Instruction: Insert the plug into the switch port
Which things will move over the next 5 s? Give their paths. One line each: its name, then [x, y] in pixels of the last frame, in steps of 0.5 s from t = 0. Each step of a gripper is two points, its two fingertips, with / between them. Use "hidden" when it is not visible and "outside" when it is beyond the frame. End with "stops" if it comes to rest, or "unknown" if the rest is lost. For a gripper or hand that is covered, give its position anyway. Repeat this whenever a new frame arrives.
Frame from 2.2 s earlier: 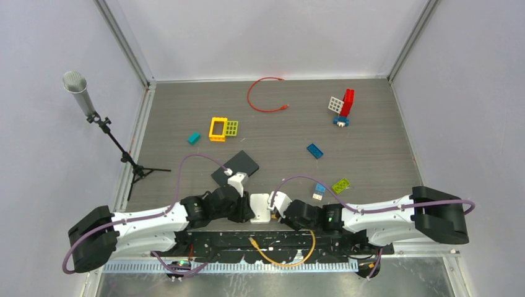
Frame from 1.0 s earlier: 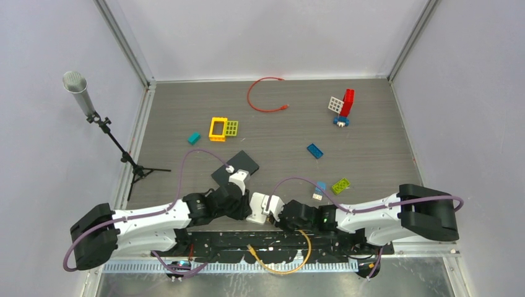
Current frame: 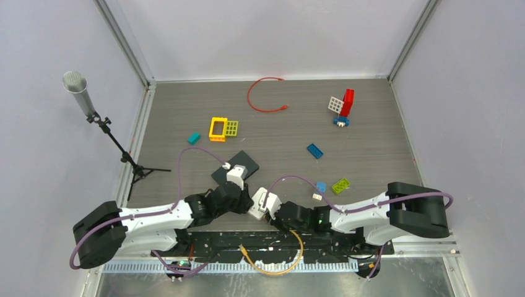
white network switch: [260, 203] [262, 201] [263, 198] [261, 200] [258, 207] [257, 207] [257, 206] [259, 206] [262, 210] [267, 211] [273, 213]
yellow network cable: [276, 252] [275, 251] [276, 249] [280, 248] [286, 250] [287, 248] [286, 247] [288, 247] [293, 248] [300, 248] [306, 249]
robot's left gripper: [250, 202]/[253, 203] [254, 198]/[258, 199] [245, 202]/[255, 205] [243, 204]/[256, 206] [239, 207]/[250, 208] [244, 213]/[250, 214] [247, 208]/[250, 208] [250, 207]/[252, 207] [253, 216]/[255, 217] [264, 218]/[266, 219] [265, 219]/[267, 220]
robot's right gripper: [269, 220]/[270, 217] [270, 218]/[271, 215] [272, 213]/[274, 210] [272, 216]/[273, 214] [274, 222]/[274, 219] [272, 220]/[272, 217] [271, 220]/[272, 218] [272, 219]/[273, 216] [278, 221]/[279, 219] [284, 223]/[284, 220] [284, 224]/[284, 220]

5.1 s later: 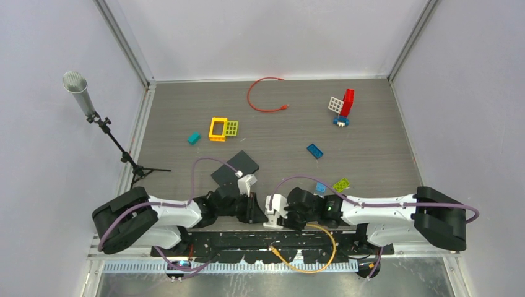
white network switch: [274, 213] [265, 219] [264, 221] [268, 196] [270, 177] [272, 175] [272, 175] [272, 175] [270, 175] stops
yellow network cable: [308, 249] [304, 249] [304, 253] [297, 238] [287, 223] [284, 222] [284, 222] [285, 220] [288, 215] [298, 209] [303, 207]
robot's left gripper: [266, 220]/[268, 221] [254, 222]/[258, 223] [245, 220]/[250, 221] [243, 201]/[248, 202] [234, 182]/[241, 183] [223, 172]/[231, 172] [213, 164]/[222, 163] stops
robot's right gripper: [285, 227]/[286, 217] [278, 230]/[279, 218] [276, 234]/[276, 228] [279, 212]/[279, 211] [271, 194]/[280, 178] [268, 207]/[279, 192] [250, 215]/[264, 204] [249, 219]/[257, 212] [256, 219]/[257, 218] [272, 210]/[272, 209] [277, 212]/[277, 211]

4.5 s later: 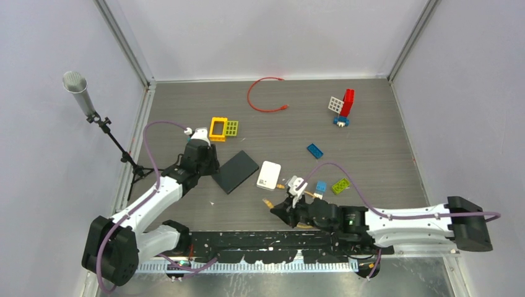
yellow network cable: [299, 208] [303, 207] [308, 207] [312, 207] [306, 206] [299, 206] [295, 205] [295, 205] [294, 205] [290, 207] [283, 209]
robot's left gripper: [209, 164]/[217, 163] [210, 163]/[219, 162] [211, 164]/[219, 163] [212, 164]/[220, 163] [220, 158]/[229, 158] [229, 172]/[235, 171] [243, 192]/[250, 190] [249, 194]/[255, 192] [257, 195]/[258, 195] [254, 194]/[255, 194] [235, 201]/[236, 200]
robot's right gripper: [272, 209]/[273, 208] [277, 212]/[277, 211] [281, 211]/[281, 210] [292, 208]/[292, 206] [285, 208]/[285, 207] [269, 213]/[269, 212] [259, 203]/[260, 202] [259, 201]/[259, 200] [258, 200]/[259, 199] [263, 207]/[269, 197] [260, 212]/[265, 198]

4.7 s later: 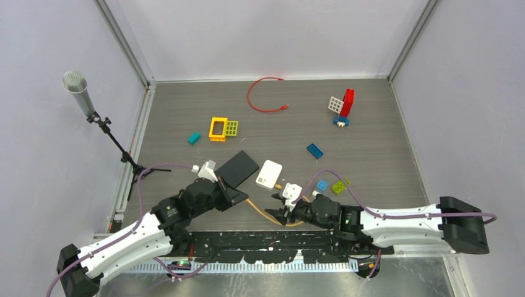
yellow network cable: [287, 208] [280, 209] [273, 209] [273, 207] [284, 204] [295, 200] [298, 204] [299, 205] [299, 205] [298, 202] [298, 194]
robot's left gripper: [245, 195]/[246, 194] [230, 201]/[231, 200] [227, 203]/[228, 202] [223, 204]/[228, 196] [220, 181]/[236, 180] [249, 184]/[255, 207] [266, 196]/[264, 216] [270, 205]/[268, 217] [271, 211]/[270, 214] [273, 206]/[273, 208] [270, 196]/[271, 196]
robot's right gripper: [266, 210]/[271, 196] [244, 209]/[248, 195] [226, 212]/[229, 199] [231, 204]/[231, 204] [248, 210]/[248, 210] [268, 204]/[268, 204] [275, 215]/[275, 215] [275, 218]/[275, 218] [276, 218]/[276, 218] [281, 217]/[282, 204] [281, 210]/[282, 195]

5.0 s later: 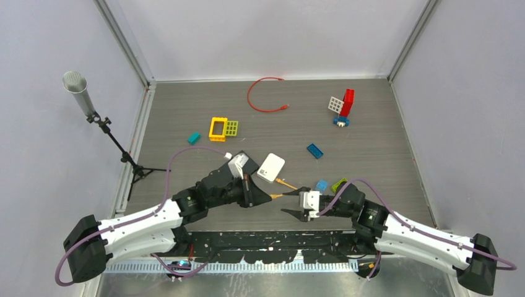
white network switch: [271, 167] [271, 167] [271, 167] [271, 167] [271, 167] [271, 167] [271, 167] [277, 176] [283, 185] stops
yellow network cable: [299, 193] [293, 192] [290, 190] [291, 190] [295, 193] [298, 194] [299, 195] [302, 203] [305, 208] [303, 205] [302, 202]
robot's left gripper: [270, 197]/[270, 197] [261, 202]/[261, 202] [254, 200]/[254, 200] [254, 200]/[255, 199] [244, 199]/[254, 188] [219, 176]/[235, 178] [229, 173]/[246, 187] [242, 178]/[252, 199] [241, 176]/[252, 197] [247, 170]/[257, 185] [261, 174]/[266, 184]
robot's right gripper: [281, 209]/[282, 195] [274, 217]/[272, 204] [261, 209]/[260, 198] [258, 197]/[258, 196] [264, 197]/[264, 197] [275, 193]/[275, 193] [277, 191]/[277, 191] [275, 193]/[275, 192] [279, 184]/[279, 184] [275, 183]/[275, 183] [271, 180]/[271, 180]

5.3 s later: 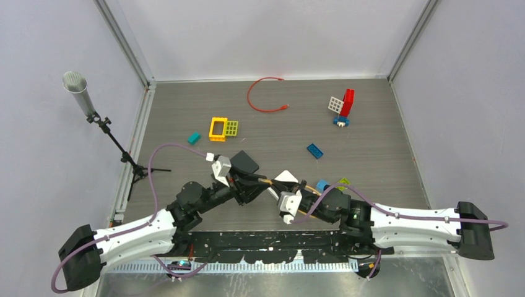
yellow network cable: [301, 200] [302, 202] [294, 217] [294, 219] [294, 219] [294, 219] [294, 219] [294, 219] [293, 220] [290, 218] [287, 216]
robot's left gripper: [266, 177]/[269, 182] [269, 181]/[270, 182] [266, 205]/[266, 208] [264, 211]/[263, 214] [265, 212]/[264, 214] [265, 211]/[264, 214] [265, 211]/[264, 214] [265, 211]/[265, 214] [265, 211]/[265, 213] [249, 174]/[261, 197] [209, 167]/[230, 163]
robot's right gripper: [270, 182]/[270, 182] [271, 189]/[273, 181] [277, 217]/[279, 199] [269, 222]/[270, 206] [268, 216]/[269, 206] [268, 217]/[269, 207] [267, 216]/[268, 211] [268, 216]/[268, 211] [269, 214]/[269, 214] [276, 195]/[276, 195] [265, 197]/[265, 197]

